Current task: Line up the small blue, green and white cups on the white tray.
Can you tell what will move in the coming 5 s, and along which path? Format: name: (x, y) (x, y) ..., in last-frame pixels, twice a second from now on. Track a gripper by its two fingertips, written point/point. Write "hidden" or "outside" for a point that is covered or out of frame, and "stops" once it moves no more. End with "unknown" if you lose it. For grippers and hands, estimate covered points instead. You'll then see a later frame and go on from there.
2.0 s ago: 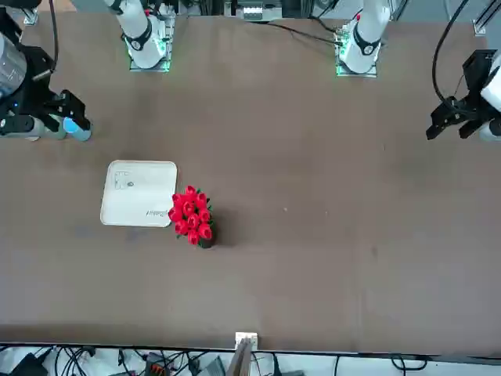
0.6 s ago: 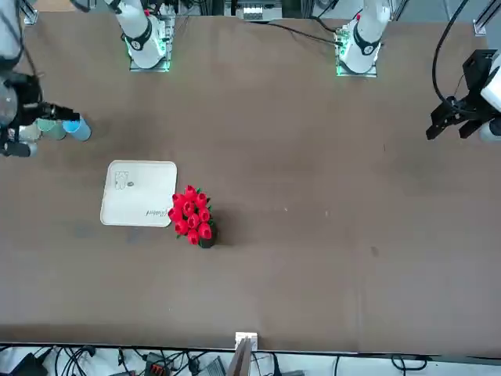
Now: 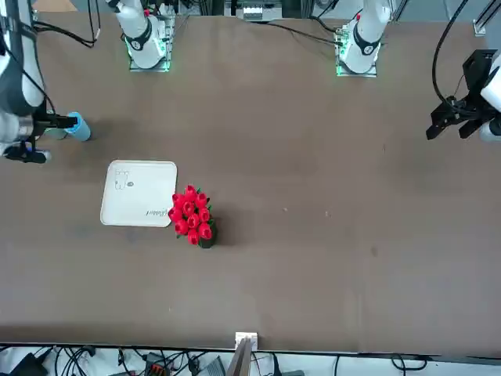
small blue cup: (77, 128) (77, 128) (77, 128) (77, 128) (77, 127) (77, 130) (74, 136) (98, 160) (128, 175) (143, 182) (152, 186)
left gripper: (78, 121)/(69, 126) (80, 114)/(74, 115) (90, 117)/(82, 113) (95, 122)/(86, 116) (93, 125)/(85, 119) (88, 129)/(81, 123) (85, 136)/(78, 129) (110, 162)/(104, 155) (141, 182)/(135, 175) (157, 192)/(150, 184) (164, 197)/(158, 189)

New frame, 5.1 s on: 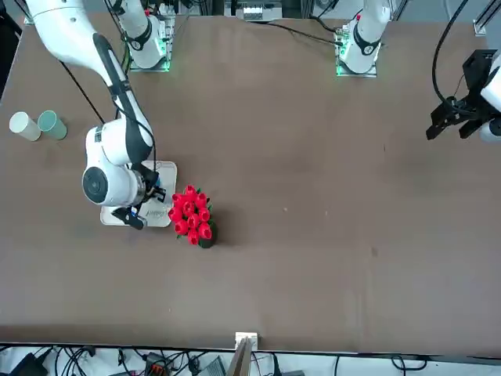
left gripper: (164, 197)/(158, 189) (168, 197)/(161, 189) (169, 197)/(162, 188) (150, 185)/(145, 177) (89, 164)/(80, 151) (41, 155)/(33, 127) (33, 143)/(30, 116) (44, 139)/(44, 116) (51, 138)/(50, 122) (54, 136)/(50, 126) (54, 142)/(48, 132)

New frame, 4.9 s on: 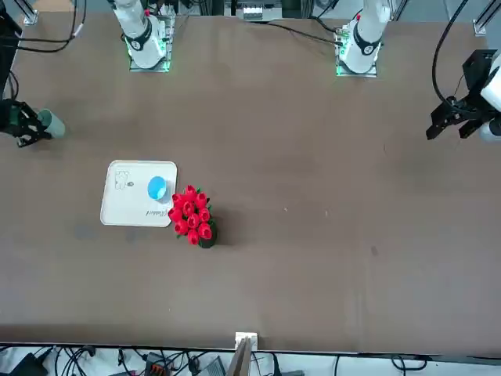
small green cup: (51, 124) (59, 143) (106, 172) (127, 186) (132, 190) stops
left gripper: (52, 137)/(46, 127) (59, 157)/(52, 147) (107, 186)/(102, 177) (128, 200)/(124, 191) (133, 204)/(130, 194) (136, 204)/(133, 195) (136, 204)/(134, 193) (130, 210)/(131, 187) (97, 187)/(93, 159) (44, 163)/(41, 135) (17, 145)/(18, 119)

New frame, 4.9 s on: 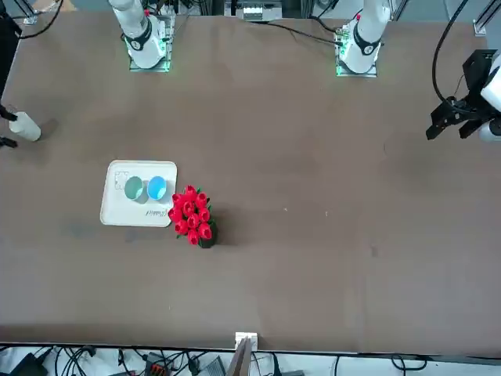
small white cup: (25, 126) (25, 126) (25, 126) (29, 130) (36, 137) (44, 144) (71, 160) (98, 176) (114, 188) stops
left gripper: (17, 145)/(17, 118) (17, 145)/(19, 121) (22, 143)/(22, 124) (30, 144)/(27, 130) (39, 151)/(32, 139) (48, 158)/(38, 147) (74, 174)/(66, 164) (101, 190)/(95, 180) (117, 201)/(112, 192) stops

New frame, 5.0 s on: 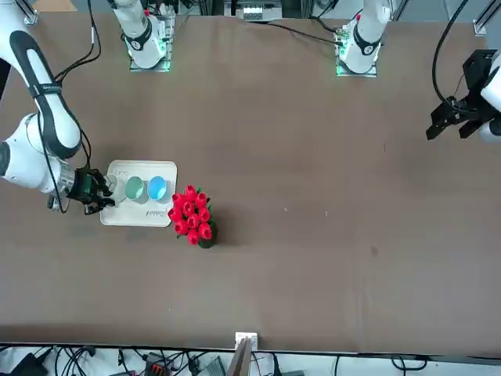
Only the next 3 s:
left gripper: (115, 204)/(113, 193) (106, 204)/(107, 182) (93, 188)/(89, 159) (74, 161)/(59, 135) (66, 147)/(54, 135) (74, 145)/(45, 144) (83, 153)/(50, 156)

